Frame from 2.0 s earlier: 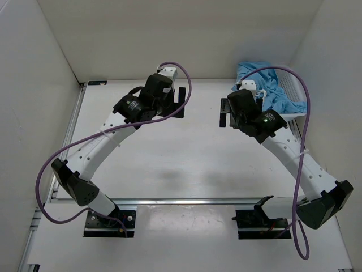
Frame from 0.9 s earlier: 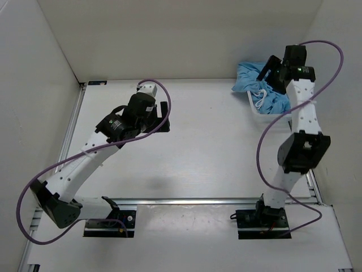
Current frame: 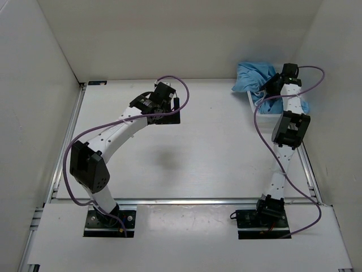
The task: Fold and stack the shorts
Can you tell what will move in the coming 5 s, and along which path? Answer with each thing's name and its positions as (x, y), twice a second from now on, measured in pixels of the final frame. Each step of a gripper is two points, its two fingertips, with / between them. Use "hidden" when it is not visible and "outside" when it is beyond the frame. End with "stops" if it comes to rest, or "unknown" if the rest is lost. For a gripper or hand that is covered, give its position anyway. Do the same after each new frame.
blue shorts: (268, 90) (264, 86) (253, 60) (189, 112) (181, 148) (181, 148) (181, 148) (180, 146) (182, 145) (185, 145) (176, 130)
robot's left gripper: (157, 122)/(176, 121) (159, 123)/(178, 123) (133, 116)/(152, 110) (103, 94)/(122, 84) (132, 153)/(147, 148) (173, 187)/(192, 188) (179, 181)/(179, 181) (162, 146)/(162, 146) (186, 184)/(201, 189) (195, 181)/(195, 181) (153, 104)/(153, 104)
robot's right gripper: (261, 90)/(266, 96) (269, 76)/(270, 78) (258, 24)/(260, 24) (218, 54)/(227, 57) (218, 124)/(233, 129) (220, 141)/(234, 146) (213, 122)/(223, 125) (214, 111)/(214, 111) (220, 123)/(220, 123) (226, 123)/(226, 123) (218, 94)/(218, 94)

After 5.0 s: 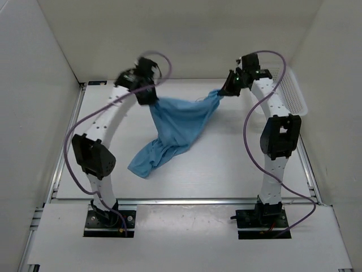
blue shorts: (175, 129) (184, 115) (183, 142) (183, 143) (186, 140) (175, 99) (184, 133) (183, 141) (183, 141) (184, 127) (180, 84)
robot's left gripper: (153, 104)/(153, 104) (145, 122)/(148, 121) (152, 155)/(152, 155) (144, 189)/(161, 180) (154, 183)/(154, 183) (116, 65)/(116, 65) (126, 177)/(141, 165) (129, 172)/(144, 161) (142, 171)/(146, 168) (145, 151)/(145, 151) (119, 55)/(119, 55)
robot's right gripper: (218, 94)/(218, 94) (227, 115)/(233, 118) (243, 139)/(243, 139) (225, 141)/(234, 144) (228, 144)/(228, 144) (224, 66)/(224, 66) (228, 143)/(246, 147) (240, 158)/(245, 163) (230, 155)/(238, 166) (233, 146)/(233, 146) (237, 57)/(237, 57)

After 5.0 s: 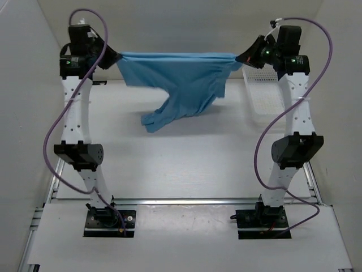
blue shorts: (180, 82) (187, 121) (189, 137) (189, 136) (188, 135) (187, 127) (178, 84) (186, 128) (193, 147) stops
robot's left gripper: (121, 57)/(121, 57) (127, 155)/(140, 145) (128, 168)/(140, 158) (137, 171)/(150, 162) (143, 165)/(146, 163) (141, 153)/(141, 153) (109, 58)/(109, 58) (125, 153)/(129, 150) (130, 117)/(139, 112) (158, 114)/(172, 110) (166, 117)/(166, 117)
robot's right gripper: (237, 59)/(237, 59) (238, 137)/(250, 142) (240, 158)/(241, 158) (228, 152)/(235, 164) (232, 151)/(232, 151) (235, 144)/(235, 144) (232, 64)/(233, 64) (235, 144)/(236, 145) (242, 131)/(247, 134) (225, 110)/(233, 114) (225, 117)/(225, 117)

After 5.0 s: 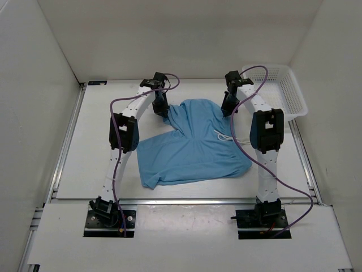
blue shorts: (193, 147) (193, 147) (193, 147) (193, 148) (193, 149) (193, 149) (193, 149) (191, 147) (187, 143) (186, 141) (186, 141)
robot's left gripper: (166, 117)/(166, 117) (156, 107)/(157, 106) (158, 114)/(166, 111) (147, 99)/(147, 99) (152, 106)/(162, 103) (154, 116)/(162, 114) (164, 114)/(165, 114) (145, 90)/(145, 90) (138, 100)/(138, 100) (127, 110)/(136, 107) (146, 107)/(157, 105)
robot's right gripper: (225, 117)/(225, 117) (225, 117)/(225, 117) (225, 118)/(225, 118) (226, 120)/(226, 120) (226, 120)/(226, 120) (226, 120)/(226, 120) (226, 120)/(226, 120) (228, 115)/(228, 115) (232, 108)/(232, 108) (219, 106)/(233, 112) (223, 115)/(232, 118)

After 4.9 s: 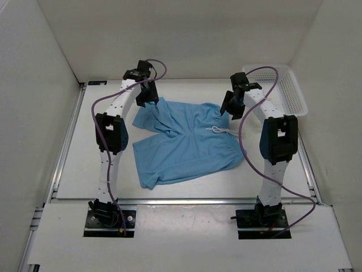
blue shorts: (186, 141) (186, 141) (186, 141) (185, 142) (184, 143) (184, 143) (184, 143) (184, 143) (184, 142) (184, 140) (184, 129)
robot's left gripper: (145, 107)/(155, 104) (150, 113)/(157, 111) (152, 115)/(152, 115) (141, 124)/(141, 124) (133, 134)/(147, 129) (134, 116)/(149, 111) (137, 116)/(150, 112) (136, 113)/(148, 108) (143, 106)/(143, 106) (138, 95)/(138, 95) (132, 81)/(132, 81)
robot's right gripper: (222, 115)/(232, 119) (223, 115)/(232, 119) (219, 118)/(231, 121) (221, 121)/(227, 123) (219, 122)/(228, 124) (219, 109)/(229, 112) (221, 108)/(229, 110) (222, 109)/(230, 111) (223, 111)/(231, 113) (225, 110)/(225, 110) (229, 92)/(229, 93)

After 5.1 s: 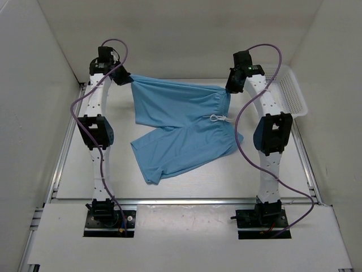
blue shorts: (184, 127) (185, 133) (194, 151) (194, 152) (194, 152) (192, 152) (192, 152) (193, 151) (199, 144) (195, 148) (193, 150)
robot's left gripper: (132, 80)/(132, 80) (130, 85)/(130, 85) (141, 165)/(153, 159) (138, 168)/(155, 160) (153, 174)/(153, 174) (152, 162)/(152, 162) (151, 161)/(151, 161) (151, 158)/(151, 158) (142, 142)/(142, 142) (131, 165)/(146, 158) (139, 178)/(155, 171)
robot's right gripper: (228, 92)/(229, 92) (230, 97)/(231, 97) (241, 126)/(248, 128) (248, 141)/(249, 141) (245, 153)/(258, 157) (244, 146)/(255, 153) (242, 146)/(248, 160) (244, 148)/(244, 148) (249, 122)/(249, 122) (246, 146)/(257, 155) (240, 148)/(250, 157)

